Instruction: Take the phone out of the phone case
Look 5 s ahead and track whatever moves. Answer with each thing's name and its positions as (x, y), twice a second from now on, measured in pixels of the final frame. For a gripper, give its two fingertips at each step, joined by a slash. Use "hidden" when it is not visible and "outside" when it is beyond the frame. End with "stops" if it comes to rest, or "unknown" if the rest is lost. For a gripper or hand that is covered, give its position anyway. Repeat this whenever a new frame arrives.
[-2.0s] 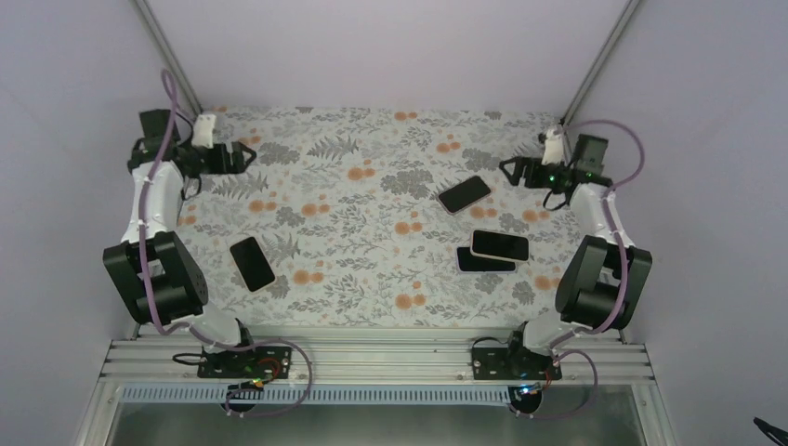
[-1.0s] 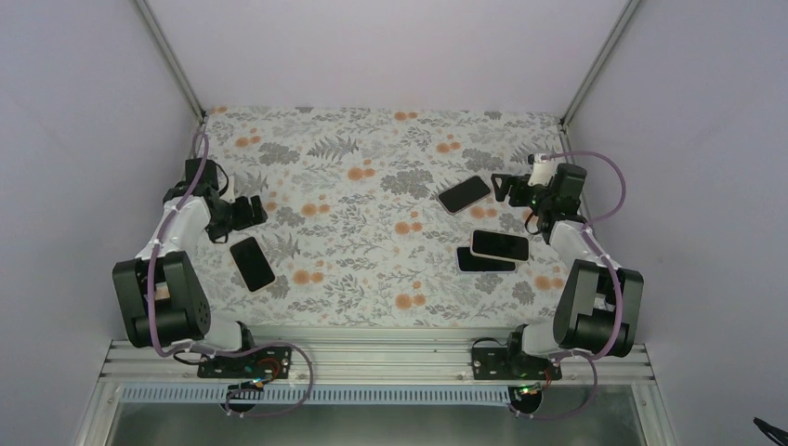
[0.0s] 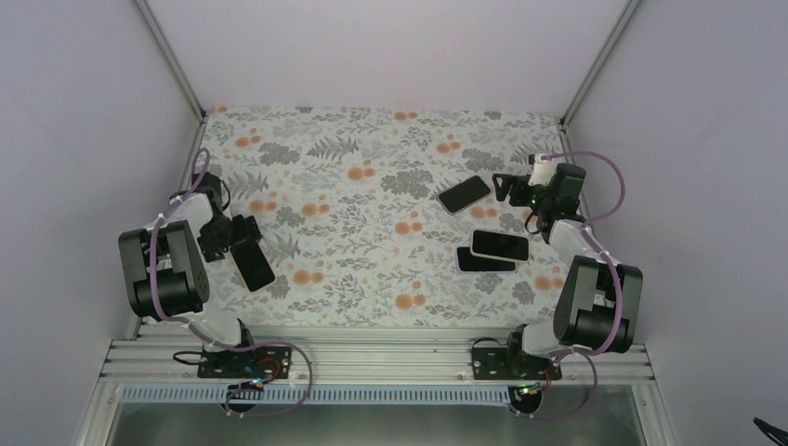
black phone in pale case: (252, 264) (261, 264) (267, 265) (267, 265) (267, 265) (267, 265) (273, 262) (318, 241) (346, 241) stops
robot's left gripper: (223, 256)/(258, 240) (246, 251)/(281, 239) (263, 237)/(299, 239) (264, 222)/(298, 236) (263, 234)/(294, 252) (255, 246)/(286, 262) (265, 246)/(290, 260) (319, 223)/(338, 244) (353, 223)/(364, 248) (333, 226)/(349, 256) (327, 235)/(345, 261)

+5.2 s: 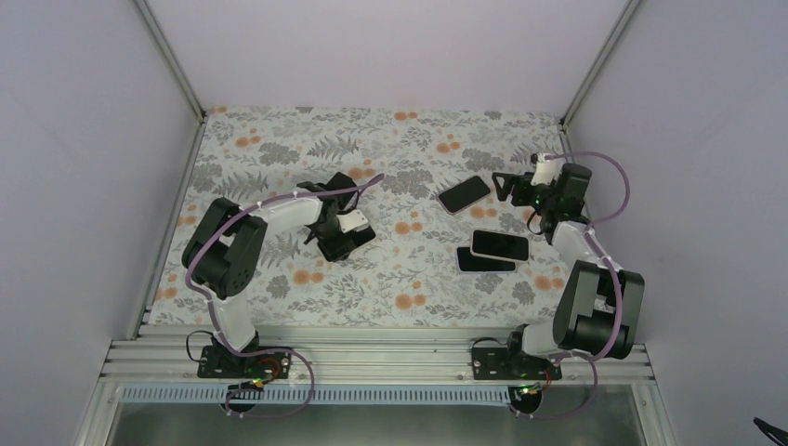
black phone in pale case: (347, 241) (346, 229) (352, 216) (361, 222) (364, 234) (362, 239) (363, 238) (366, 231) (380, 188) (398, 133) (409, 107)
robot's left gripper: (329, 236)/(344, 257) (327, 218)/(339, 243) (337, 190)/(340, 222) (352, 202)/(340, 232) (359, 210)/(342, 234) (357, 215)/(337, 238) (360, 213)/(340, 235) (362, 206)/(339, 235) (356, 148)/(350, 190) (333, 76)/(361, 126) (346, 83)/(374, 125)
robot's right gripper: (495, 175)/(525, 175) (487, 176)/(514, 171) (475, 169)/(498, 158) (427, 193)/(443, 180) (389, 212)/(398, 200) (368, 229)/(374, 220) (361, 236)/(363, 231) (361, 232)/(362, 230) (377, 192)/(378, 191) (407, 126)/(408, 125) (417, 102)/(417, 100)

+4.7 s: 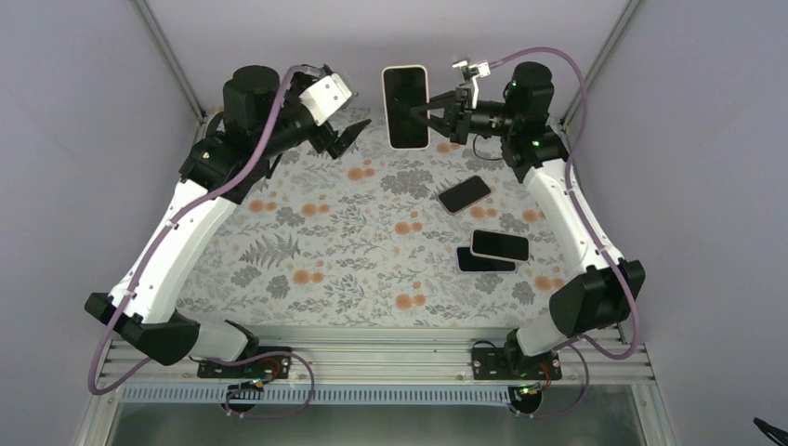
black phone in pale case: (406, 107) (411, 106) (407, 130) (397, 139) (390, 144) (391, 151) (392, 156) (395, 153) (399, 149) stops
robot's left gripper: (336, 76)/(369, 122) (360, 110)/(377, 146) (376, 147)/(380, 161) (378, 145)/(379, 157) (381, 153)/(381, 155) (381, 161)/(381, 164) (380, 166)/(380, 169) (373, 155)/(375, 177) (370, 171)/(370, 191) (371, 170)/(371, 186) (377, 174)/(377, 189)
robot's right gripper: (412, 110)/(412, 109) (417, 108)/(417, 107) (412, 132)/(412, 130) (402, 141)/(401, 139) (394, 142)/(394, 141) (395, 146)/(394, 141) (394, 153)/(394, 150) (392, 157)/(392, 154) (404, 142)/(404, 140) stops

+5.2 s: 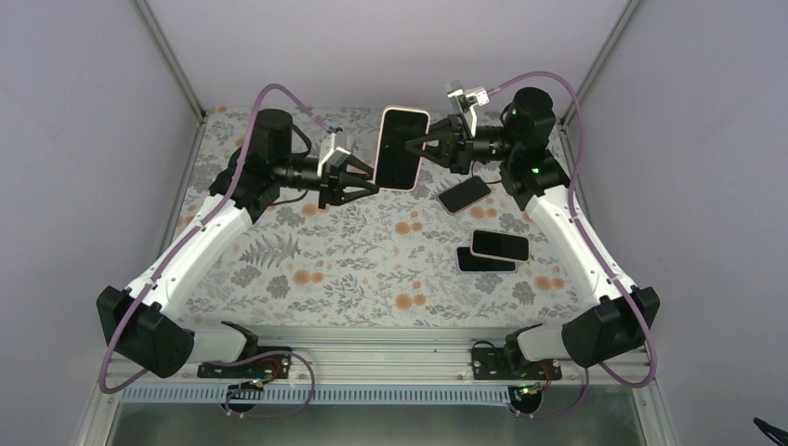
robot's left gripper: (378, 175)/(378, 189) (379, 177)/(380, 186) (377, 171)/(380, 184) (374, 184)/(374, 203) (377, 181)/(378, 192) (378, 178)/(379, 194) (379, 182)/(379, 196) (379, 183)/(379, 190) (379, 187)/(379, 192) (380, 192)/(379, 198) (378, 194)/(377, 199)

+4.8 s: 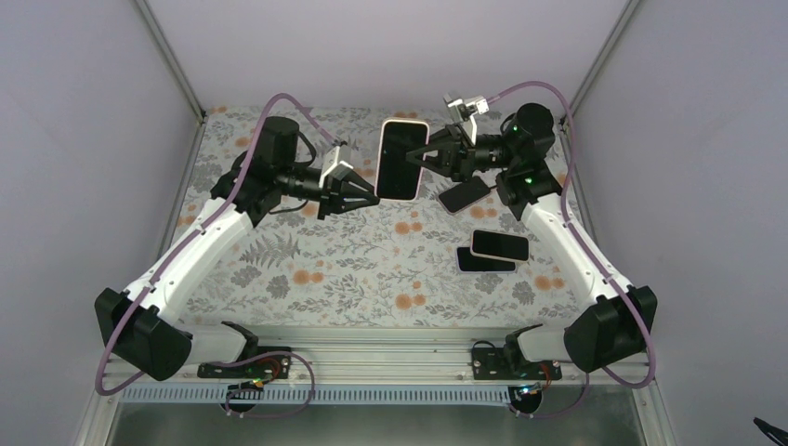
black phone in pale case: (401, 160) (397, 164) (393, 167) (393, 165) (392, 165) (392, 172) (393, 168) (394, 166) (390, 171) (388, 175) (387, 177)
robot's left gripper: (378, 193)/(378, 198) (377, 195)/(376, 203) (373, 193)/(373, 201) (371, 188)/(372, 196) (371, 184)/(371, 194) (369, 182)/(369, 201) (369, 176)/(370, 191) (372, 169)/(373, 182) (372, 166)/(373, 178) (376, 170)/(376, 182) (379, 177)/(379, 184)
robot's right gripper: (405, 157)/(405, 155) (401, 160)/(400, 158) (396, 165)/(396, 163) (396, 163)/(395, 160) (395, 163)/(395, 161) (396, 169)/(395, 167) (397, 165)/(397, 162) (396, 165)/(396, 162) (393, 171)/(393, 169) (391, 174)/(390, 172) (388, 176)/(387, 174)

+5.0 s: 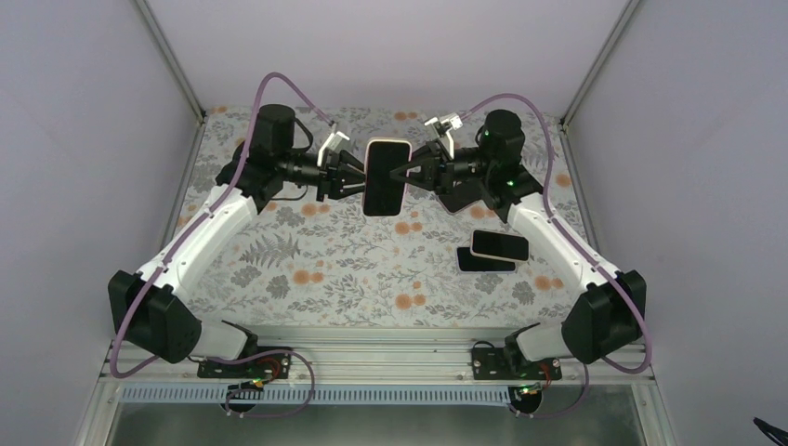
black phone in pale case: (387, 177) (381, 178) (373, 170) (359, 164) (352, 166) (350, 166) (350, 166) (348, 164) (349, 166) (351, 172) (352, 175)
robot's left gripper: (379, 178)/(379, 185) (373, 182)/(373, 184) (363, 173)/(364, 173) (349, 167)/(350, 166) (343, 170)/(344, 168) (343, 171)/(345, 169) (344, 171)/(345, 169) (341, 169)/(342, 167) (343, 171)/(344, 169) (346, 177)/(347, 175) (346, 179)/(347, 177)
robot's right gripper: (388, 176)/(387, 174) (385, 176)/(384, 174) (395, 168)/(397, 160) (393, 164)/(411, 149) (358, 184)/(381, 156) (349, 192)/(368, 166) (344, 191)/(362, 164) (344, 189)/(360, 163) (355, 188)/(367, 164) (349, 194)/(366, 162) (344, 198)/(360, 168)

